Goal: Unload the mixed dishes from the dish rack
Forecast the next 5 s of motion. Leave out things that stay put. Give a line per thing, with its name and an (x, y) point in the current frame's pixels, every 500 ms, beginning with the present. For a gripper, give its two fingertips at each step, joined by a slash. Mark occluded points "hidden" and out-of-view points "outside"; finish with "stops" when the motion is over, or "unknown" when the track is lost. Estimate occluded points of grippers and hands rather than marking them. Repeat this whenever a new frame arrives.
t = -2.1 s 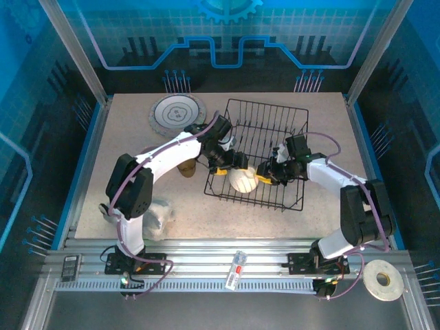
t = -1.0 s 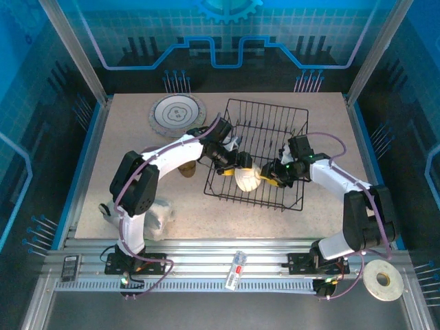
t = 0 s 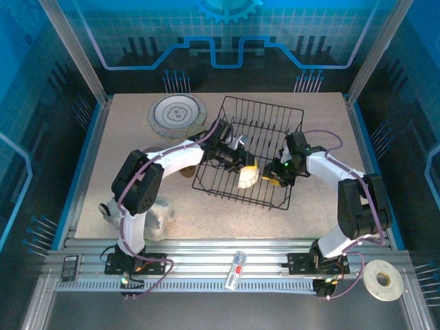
white ribbed bowl: (247, 175) (243, 156) (189, 138) (147, 130) (149, 140) (149, 149) (149, 153) stops
robot's left gripper: (253, 169)/(256, 167) (252, 152)/(253, 151) (199, 111)/(199, 111) (160, 122)/(161, 122) (162, 135)/(162, 135) (162, 145)/(163, 145) (162, 148)/(163, 147) (163, 152)/(164, 151) (157, 148)/(173, 142) (158, 143)/(179, 133) (167, 139)/(187, 130)
robot's right gripper: (264, 177)/(271, 181) (269, 175)/(276, 180) (270, 173)/(278, 178) (270, 162)/(281, 170) (270, 162)/(282, 170) (271, 164)/(283, 172) (271, 166)/(283, 174) (272, 169)/(284, 177) (271, 168)/(285, 177) (270, 166)/(285, 176) (270, 160)/(288, 172)

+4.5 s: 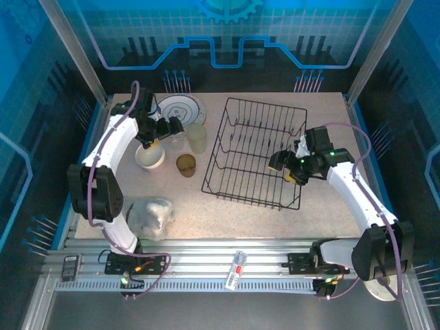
black wire dish rack: (256, 153) (256, 153) (256, 153) (256, 153) (256, 153) (257, 153) (257, 153) (254, 153) (253, 152) (250, 151) (243, 150)
robot's left gripper: (158, 143)/(179, 133) (168, 139)/(187, 130) (163, 133)/(183, 129) (141, 151)/(166, 148) (138, 157)/(160, 155) (139, 153)/(161, 152) (141, 152)/(164, 151) stops
robot's right gripper: (270, 166)/(285, 176) (270, 160)/(288, 172) (287, 157)/(308, 168) (299, 160)/(323, 168) (303, 167)/(330, 171) (310, 172)/(335, 178) (310, 169)/(333, 176) (307, 159)/(330, 165) (306, 155)/(329, 160) (306, 154)/(328, 159) (289, 156)/(312, 154)

